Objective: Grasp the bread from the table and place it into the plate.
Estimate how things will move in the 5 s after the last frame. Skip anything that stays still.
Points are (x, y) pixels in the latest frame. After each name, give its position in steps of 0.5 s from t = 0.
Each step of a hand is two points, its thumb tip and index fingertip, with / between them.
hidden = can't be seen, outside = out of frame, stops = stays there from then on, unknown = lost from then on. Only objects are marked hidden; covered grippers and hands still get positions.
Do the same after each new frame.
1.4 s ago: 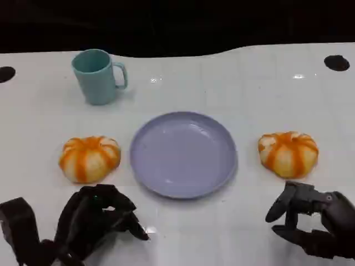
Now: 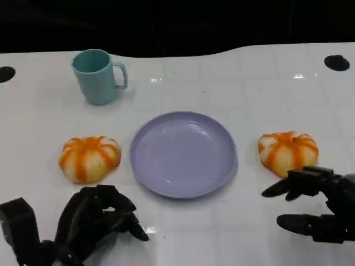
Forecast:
orange striped bread roll: (288, 154) (288, 154) (288, 154) (289, 154) (290, 153) (290, 149) (273, 133) (231, 114) (195, 126) (189, 138) (182, 151)
right robot hand: (278, 221)/(263, 194) (284, 204)/(262, 158) (287, 190)/(262, 137) (286, 181)/(262, 135) (283, 178)/(264, 143) (279, 173)/(264, 147) (261, 161)/(250, 135) (224, 145)/(212, 119) (195, 156)/(174, 127) (185, 159)/(165, 121) (176, 162)/(155, 115)

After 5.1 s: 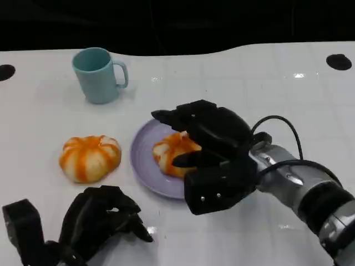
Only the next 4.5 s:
right robot hand: (174, 162)/(153, 114) (202, 176)/(191, 144) (230, 189)/(230, 173) (258, 209)/(266, 203) (267, 225)/(274, 219) (268, 234)/(268, 220) (267, 239)/(258, 217) (277, 244)/(269, 225) (281, 244)/(273, 224) (281, 245)/(272, 224)

